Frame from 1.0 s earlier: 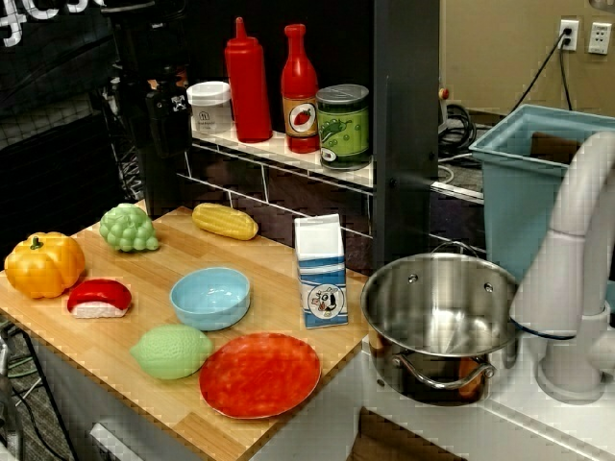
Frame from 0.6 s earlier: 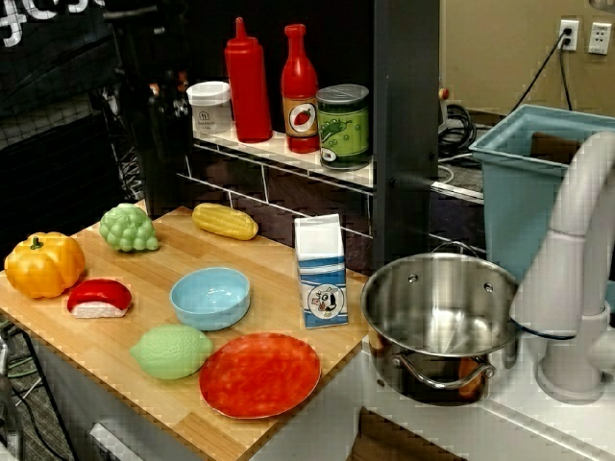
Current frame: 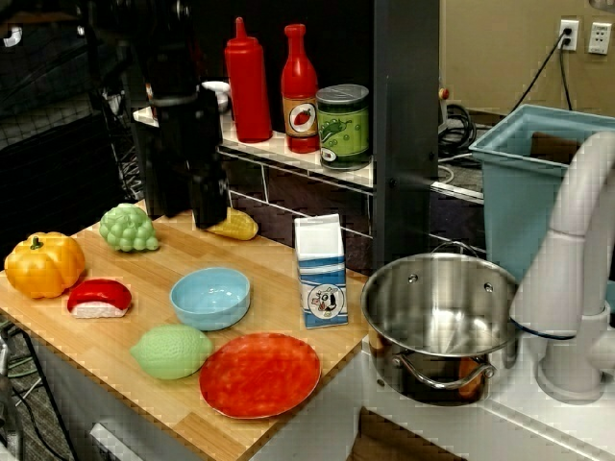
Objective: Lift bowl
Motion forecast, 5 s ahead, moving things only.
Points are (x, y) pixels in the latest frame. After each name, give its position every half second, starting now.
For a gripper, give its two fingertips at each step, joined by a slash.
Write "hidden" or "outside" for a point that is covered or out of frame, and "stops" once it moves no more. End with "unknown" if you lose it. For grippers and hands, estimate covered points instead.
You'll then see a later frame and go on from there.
light blue bowl: (210, 299) (210, 299) (210, 299) (210, 299) (210, 299) (210, 299) (210, 299) (210, 299) (207, 298) (190, 268) (168, 218)
black robot gripper: (173, 213)/(209, 227) (147, 251)/(181, 267) (137, 263)/(170, 279) (146, 260)/(180, 273) (154, 258)/(190, 267) (160, 264)/(196, 274) (163, 276)/(199, 290) (164, 289)/(195, 302) (167, 294)/(181, 300) (152, 260)/(167, 265) (133, 209)/(148, 215)

